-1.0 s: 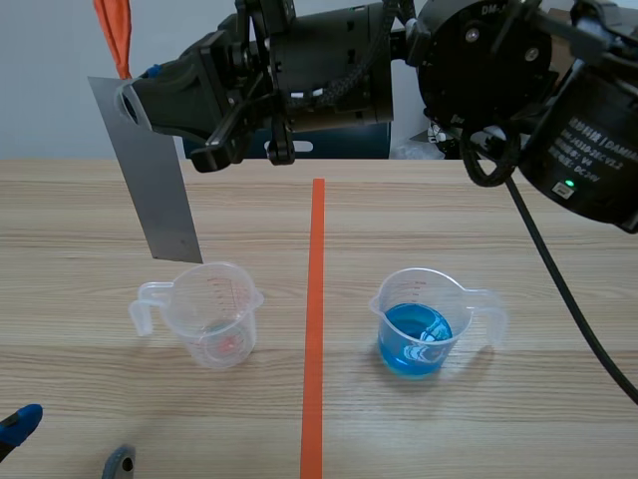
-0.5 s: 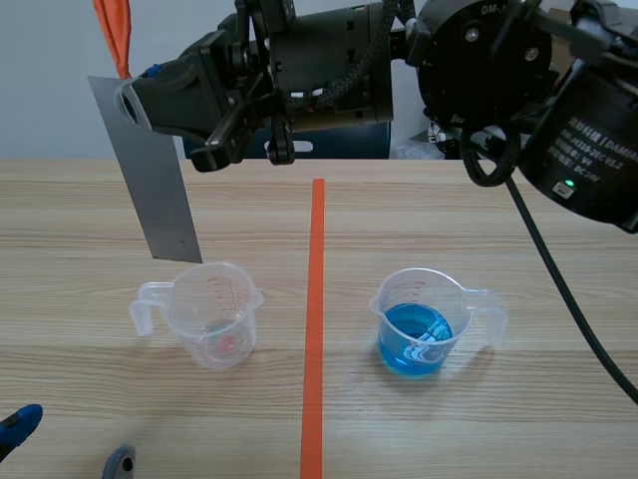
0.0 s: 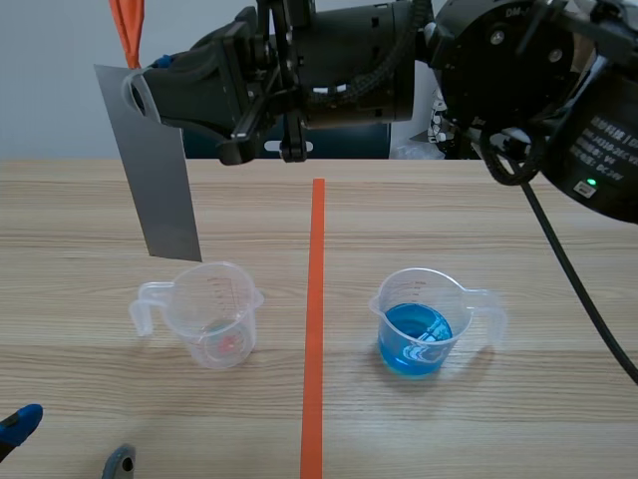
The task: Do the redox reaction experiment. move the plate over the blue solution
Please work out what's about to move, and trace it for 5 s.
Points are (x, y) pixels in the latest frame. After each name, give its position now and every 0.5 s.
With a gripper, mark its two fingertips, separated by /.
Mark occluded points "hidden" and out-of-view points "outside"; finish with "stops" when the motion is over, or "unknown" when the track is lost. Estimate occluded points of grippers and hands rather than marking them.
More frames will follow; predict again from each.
gray metal plate with orange ribbon: (153, 159) (292, 127) (400, 138) (508, 150) (517, 160) (517, 161) (525, 159) (530, 158) stops
robot's left gripper: (42, 418)/(118, 453) outside/(74, 456) outside outside outside (61, 195)/(61, 195) (189, 196)/(189, 196) (311, 191)/(311, 191) (368, 232)/(368, 232) (369, 239)/(369, 239) (369, 239)/(369, 239)
robot's right gripper: (148, 85)/(149, 85) (302, 56)/(303, 56) (425, 91)/(425, 91) (544, 79)/(544, 78) (561, 87)/(561, 86) (560, 88)/(560, 87) (560, 88)/(560, 87) (574, 88)/(574, 87) stops

